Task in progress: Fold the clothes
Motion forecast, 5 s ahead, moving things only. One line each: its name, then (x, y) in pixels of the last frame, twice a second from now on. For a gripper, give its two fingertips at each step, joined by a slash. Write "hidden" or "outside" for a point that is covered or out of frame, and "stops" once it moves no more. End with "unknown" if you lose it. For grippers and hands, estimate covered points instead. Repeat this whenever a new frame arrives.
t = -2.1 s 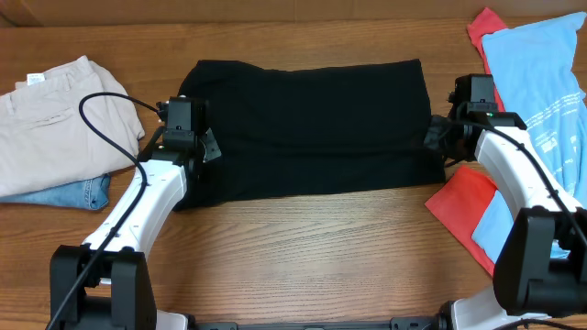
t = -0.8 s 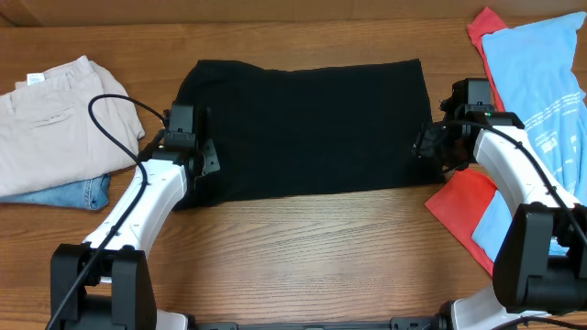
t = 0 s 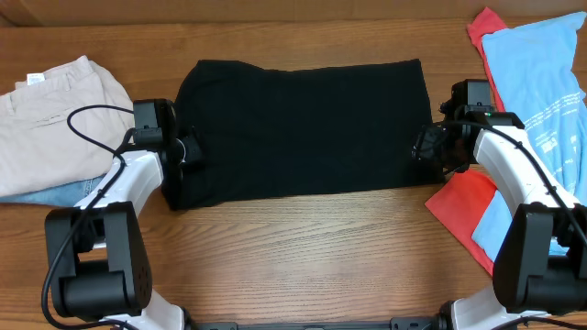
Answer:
black shirt: (304, 132) (304, 132) (304, 132) (304, 132) (303, 132) (300, 133) (296, 136) (292, 138) (290, 141) (290, 148) (293, 157)
robot's left gripper: (181, 152)/(200, 143) (198, 127)/(198, 127) (204, 112)/(205, 112) (196, 112)/(214, 112) (206, 162)/(213, 160) (184, 172)/(191, 171) (168, 187)/(175, 184) (166, 198)/(174, 195) (165, 199)/(173, 196) (153, 214)/(166, 208) (154, 220)/(165, 215)
robot's right gripper: (413, 151)/(439, 159) (413, 152)/(439, 160) (415, 153)/(440, 161) (415, 153)/(441, 161) (415, 153)/(441, 161) (415, 153)/(441, 161) (416, 155)/(442, 163) (416, 154)/(442, 162) (414, 168)/(433, 173) (429, 194)/(441, 199) (432, 210)/(443, 215)

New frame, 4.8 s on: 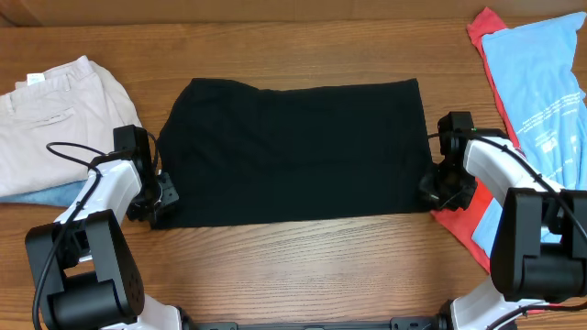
black shirt: (292, 153) (293, 161) (296, 166) stops
robot's left gripper: (154, 214)/(165, 209) (154, 224)/(165, 218) (141, 206)/(158, 197) (144, 152)/(182, 138) (162, 75)/(194, 66) (193, 77)/(215, 64) (216, 95)/(224, 89) (219, 95)/(219, 95) (225, 83)/(226, 82) (222, 83)/(225, 82) (222, 85)/(222, 85)
robot's right gripper: (432, 204)/(442, 209) (432, 212)/(443, 217) (443, 202)/(460, 211) (428, 166)/(455, 178) (424, 169)/(450, 180) (422, 170)/(448, 181) (422, 170)/(448, 180) (422, 168)/(448, 178) (423, 156)/(448, 165) (421, 159)/(446, 169) (421, 148)/(445, 157)

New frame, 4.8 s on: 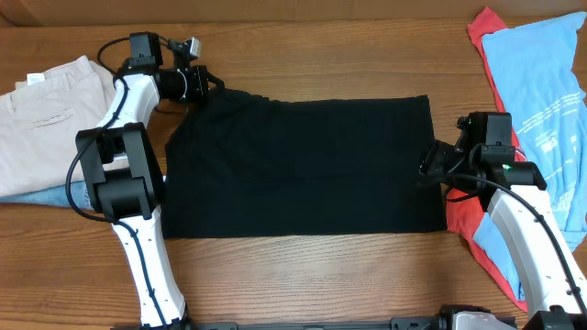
black shirt: (297, 167) (297, 167) (297, 167) (297, 167) (297, 167) (297, 167) (297, 167) (297, 167) (298, 169) (299, 173) (299, 180)
robot's left gripper: (222, 84)/(223, 84) (221, 94)/(221, 94) (218, 96)/(218, 96) (218, 97)/(218, 97) (218, 97)/(218, 97) (218, 98)/(218, 98) (218, 99)/(218, 99) (218, 98)/(218, 98) (209, 81)/(209, 81) (209, 105)/(209, 105) (196, 120)/(197, 120)
robot's right gripper: (421, 158)/(446, 168) (417, 119)/(441, 125) (419, 91)/(444, 97) (419, 97)/(438, 102) (427, 101)/(428, 101) (412, 95)/(432, 101) (409, 96)/(417, 97) (418, 98)/(418, 98) (424, 111)/(425, 111) (431, 113)/(431, 113) (433, 133)/(434, 133)

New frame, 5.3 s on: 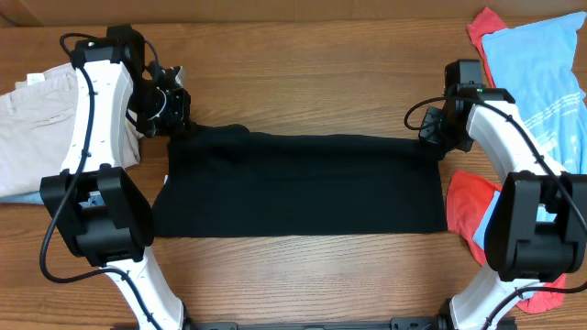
robot's left gripper: (192, 132)/(192, 132) (191, 136)/(191, 136) (190, 137)/(190, 137) (190, 137)/(190, 137) (190, 137)/(190, 137) (190, 137)/(190, 137) (190, 151)/(191, 151) (199, 159)/(199, 159) (199, 179)/(199, 179) (196, 200)/(196, 200) (194, 199)/(194, 199)
robot's right gripper: (435, 140)/(436, 140) (438, 151)/(450, 154) (436, 165)/(452, 170) (423, 202)/(438, 207) (416, 203)/(421, 205) (425, 176)/(425, 176) (439, 150)/(439, 150) (447, 152)/(448, 152) (449, 155)/(450, 155) (449, 157)/(450, 157) (450, 165)/(451, 165)

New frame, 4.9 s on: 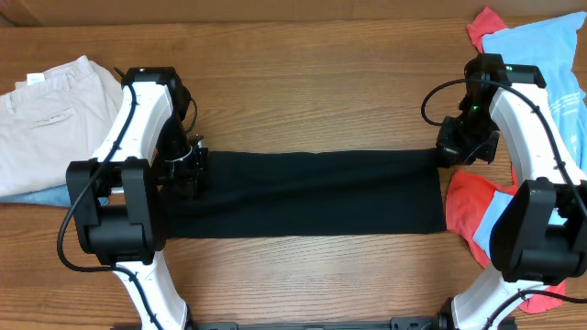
robot's left gripper: (194, 199)/(194, 199) (191, 199)/(195, 199) (188, 199)/(196, 199) (187, 198)/(200, 196) (185, 204)/(205, 201) (181, 192)/(202, 189) (176, 198)/(197, 195) (186, 198)/(192, 197) (185, 180)/(185, 180) (181, 175)/(181, 175) (189, 163)/(190, 163)
robot's right gripper: (450, 164)/(450, 164) (450, 169)/(452, 169) (449, 175)/(457, 177) (446, 173)/(458, 177) (445, 176)/(458, 179) (444, 172)/(457, 175) (443, 170)/(458, 174) (443, 170)/(458, 174) (443, 170)/(458, 174) (443, 167)/(458, 171) (439, 170)/(452, 174)

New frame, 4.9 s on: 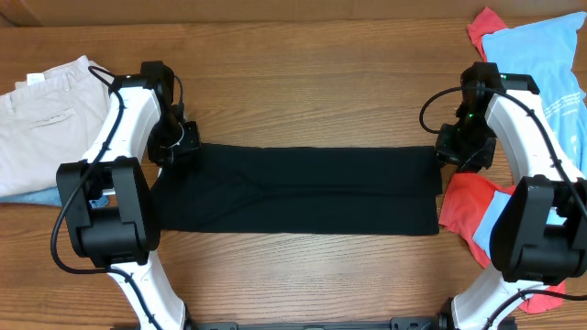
robot's left gripper: (189, 163)/(189, 163) (189, 163)/(190, 163) (185, 166)/(185, 166) (173, 165)/(173, 165) (172, 157)/(173, 157) (168, 163)/(175, 161) (165, 167)/(178, 164) (163, 125)/(171, 123) (172, 144)/(181, 142) (166, 143)/(180, 139) (169, 148)/(183, 145)
robot's right gripper: (441, 168)/(456, 172) (427, 202)/(435, 204) (418, 206)/(425, 209) (419, 206)/(426, 209) (419, 206)/(426, 209) (419, 206)/(426, 209) (422, 203)/(434, 208) (431, 182)/(445, 187) (432, 186)/(446, 191) stops

